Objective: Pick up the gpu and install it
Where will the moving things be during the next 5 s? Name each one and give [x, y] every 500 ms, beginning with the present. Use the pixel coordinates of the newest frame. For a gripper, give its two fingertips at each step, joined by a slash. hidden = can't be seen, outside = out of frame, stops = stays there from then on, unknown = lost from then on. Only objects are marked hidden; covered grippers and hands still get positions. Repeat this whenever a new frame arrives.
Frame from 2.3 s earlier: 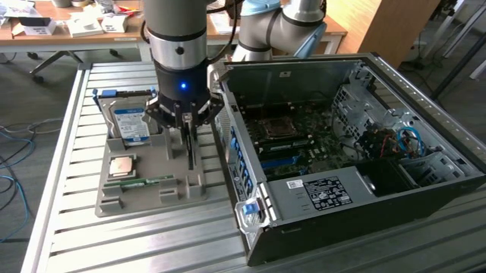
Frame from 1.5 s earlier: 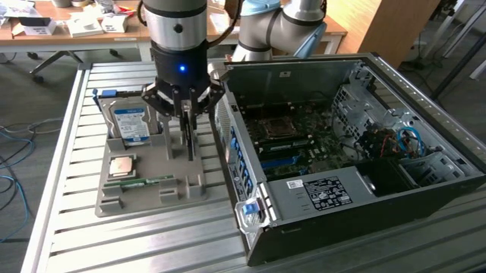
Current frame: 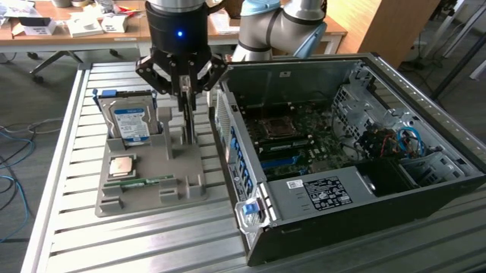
graphics card: [188, 114] [187, 109] [187, 104] [187, 98] [186, 90] [186, 83] [186, 78] stops
gripper: [193, 108]/[183, 109] [192, 103]/[182, 104] [192, 99]/[182, 100] [192, 95]/[182, 95] [191, 88]/[181, 88] [191, 82]/[180, 82] [191, 77]/[180, 78] stops

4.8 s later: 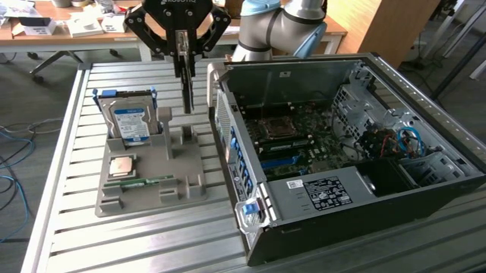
graphics card: [186, 74] [190, 74] [196, 74] [204, 74] [211, 73] [218, 73] [224, 73] [232, 73] [239, 73] [246, 72] [254, 72]
gripper: [190, 75]/[179, 75] [194, 74]/[183, 75] [200, 74]/[190, 74] [208, 73]/[198, 74] [216, 72]/[205, 73] [223, 72]/[212, 73] [229, 71]/[219, 72] [235, 71]/[225, 72] [242, 70]/[232, 71] [249, 70]/[239, 70] [257, 69]/[247, 70]

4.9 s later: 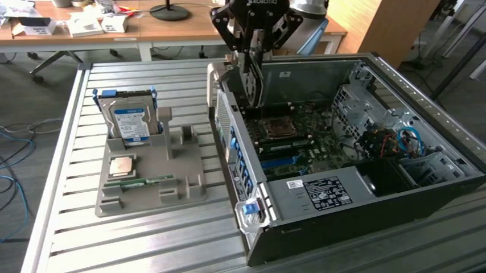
graphics card: [252, 72] [259, 72] [267, 71] [274, 71] [281, 71] [287, 70] [293, 69] [299, 69] [303, 69] stops
gripper: [255, 69]/[246, 70] [263, 69]/[254, 69] [271, 68]/[262, 69] [278, 68]/[269, 68] [284, 67]/[275, 68] [290, 67]/[282, 67] [296, 66]/[287, 67] [301, 66]/[292, 66] [306, 65]/[298, 66] stops

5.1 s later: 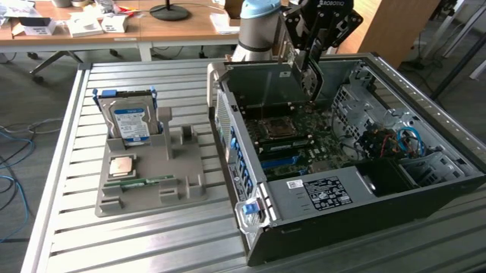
graphics card: [307, 68] [307, 68] [308, 68] [311, 68] [315, 67] [319, 67] [322, 67] [326, 66] [329, 66] [332, 65] [334, 65]
gripper: [309, 65]/[301, 66] [309, 65]/[301, 66] [310, 65]/[302, 66] [314, 65]/[305, 65] [319, 64]/[310, 65] [323, 64]/[315, 65] [327, 64]/[319, 64] [330, 64]/[322, 64] [334, 63]/[326, 64] [337, 63]/[329, 63] [339, 63]/[331, 63]

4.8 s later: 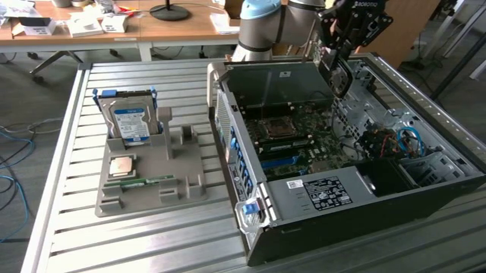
gripper: [338, 63]/[330, 63] [340, 63]/[332, 63] [340, 63]/[332, 63] [340, 63]/[332, 63] [340, 64]/[332, 65] [339, 67]/[331, 67] [338, 69]/[330, 70] [337, 70]/[330, 70] [339, 70]/[331, 70] [342, 70]/[334, 70] [344, 70]/[337, 70]

